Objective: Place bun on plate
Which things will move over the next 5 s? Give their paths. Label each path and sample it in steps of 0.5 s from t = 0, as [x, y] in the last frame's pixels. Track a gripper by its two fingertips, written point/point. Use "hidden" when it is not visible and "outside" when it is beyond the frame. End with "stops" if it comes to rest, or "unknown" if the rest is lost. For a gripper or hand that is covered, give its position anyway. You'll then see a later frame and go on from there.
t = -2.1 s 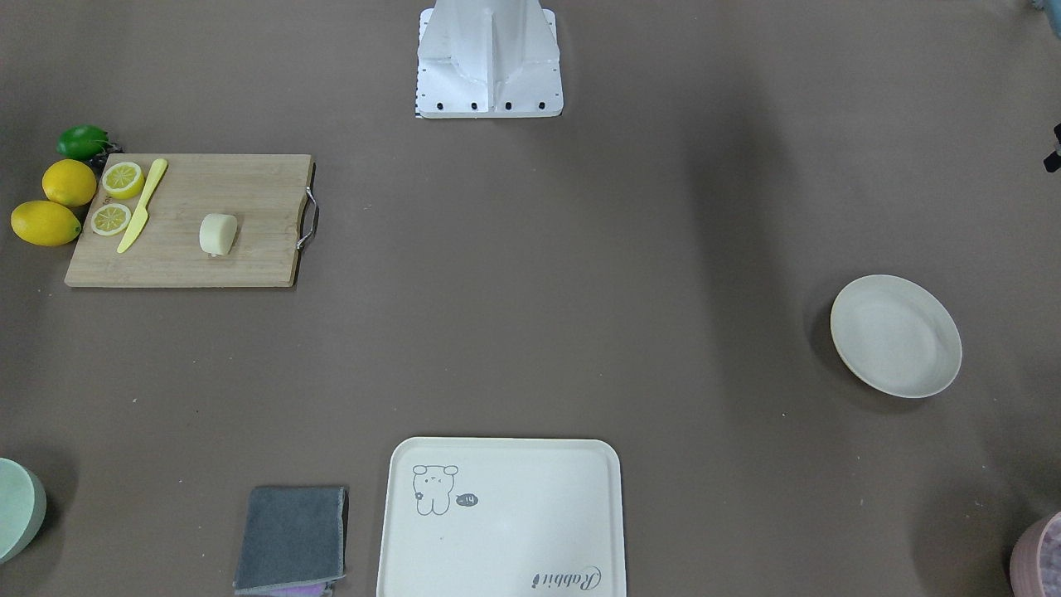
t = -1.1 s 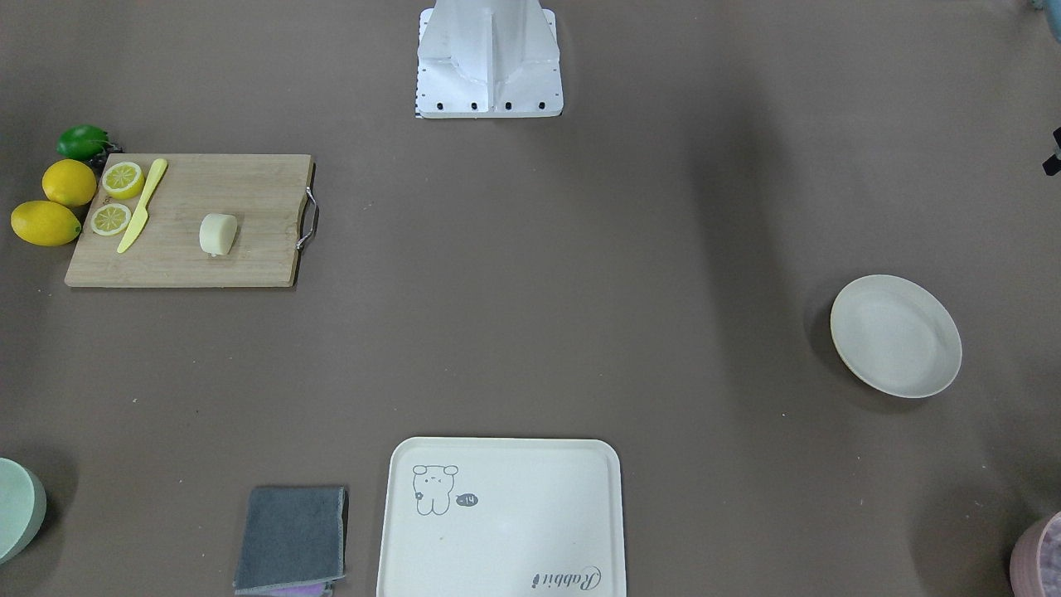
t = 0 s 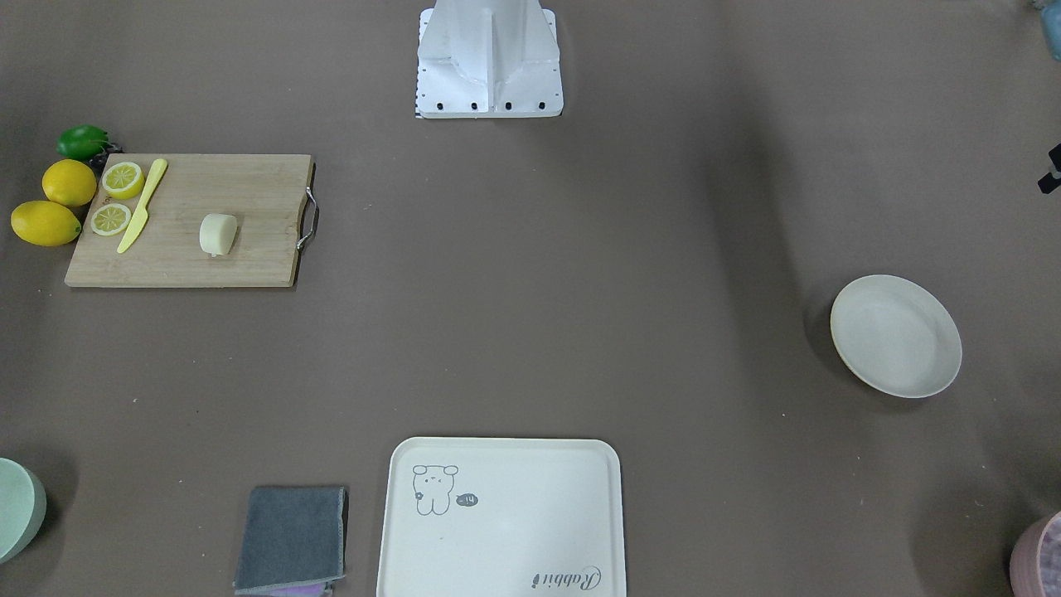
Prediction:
round cream plate: [895, 337] [895, 337] [895, 337] [895, 337] [885, 328] [832, 324] [728, 309] [591, 283] [507, 263] [493, 256] [483, 251]
robot's left gripper: outside/[1044, 190] [1054, 274]/[1001, 273] [987, 311]/[935, 313] [964, 318]/[922, 319] [940, 321]/[933, 322] [906, 317]/[903, 317] [805, 288]/[802, 288] [639, 264]/[636, 264] [559, 242]/[557, 243] [547, 237]/[545, 238] [545, 235]/[543, 235]
robot's right gripper: outside outside outside outside outside outside [18, 229]/outside [149, 228]/[87, 235] [212, 222]/[156, 224] [239, 220]/[184, 220] [248, 230]/[196, 229]

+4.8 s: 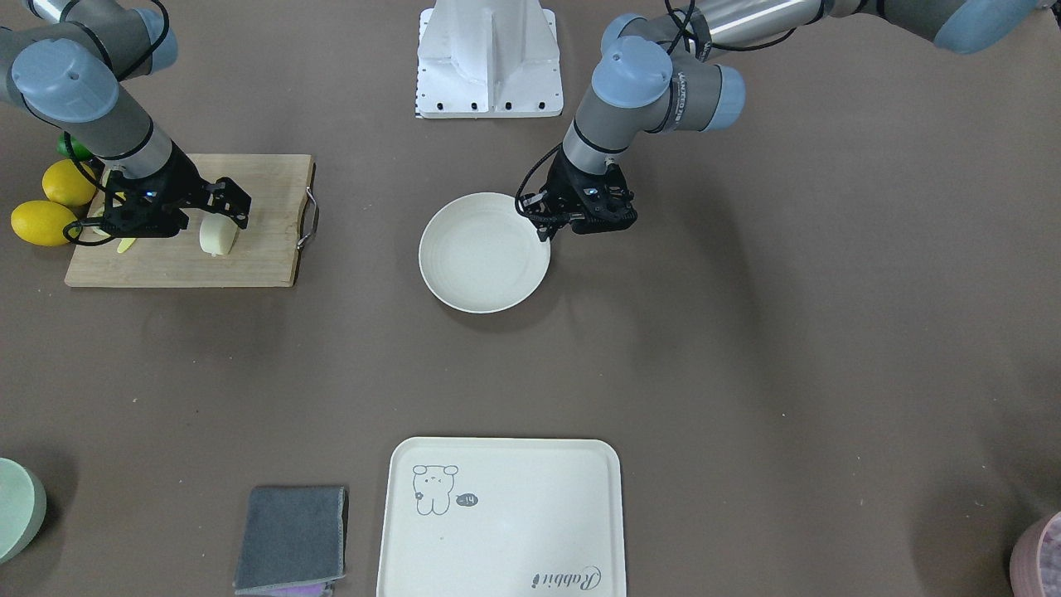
pale steamed bun: [217, 234] [217, 234] [223, 239] [230, 244] [304, 250] [407, 257] [458, 253] [479, 250] stops
robot's left gripper: [545, 235]/[543, 235] [543, 234]/[541, 234] [552, 230]/[525, 233] [564, 222]/[513, 224] [591, 220]/[540, 223] [718, 220]/[667, 220] [865, 221]/[811, 218] [882, 221]/[828, 218] [882, 221]/[828, 218] [882, 222]/[828, 219] [915, 220]/[860, 218]
robot's right gripper: [245, 225]/[191, 225] [249, 235]/[199, 234] [242, 240]/[201, 240] [237, 247]/[220, 247] [300, 259]/[285, 260] [413, 265]/[396, 267] [483, 266]/[464, 269] [491, 260]/[469, 264] [491, 263]/[466, 267] [501, 260]/[454, 266] [456, 264]/[395, 272]

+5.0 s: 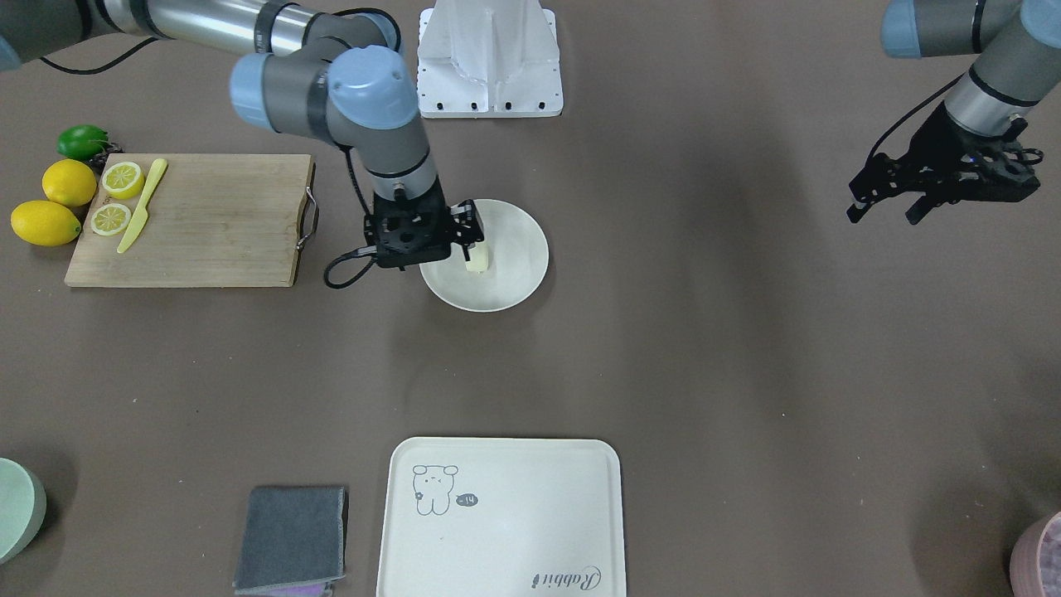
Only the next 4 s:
robot's left gripper: [907, 221]/[852, 218] [1029, 216]/[969, 209] outside/[1028, 174] outside/[1035, 173] outside/[1037, 172] outside/[1039, 161] outside/[1044, 158] outside outside
robot's right gripper: [468, 262]/[408, 271] [283, 290]/[216, 302] [42, 281]/outside outside outside outside outside stops

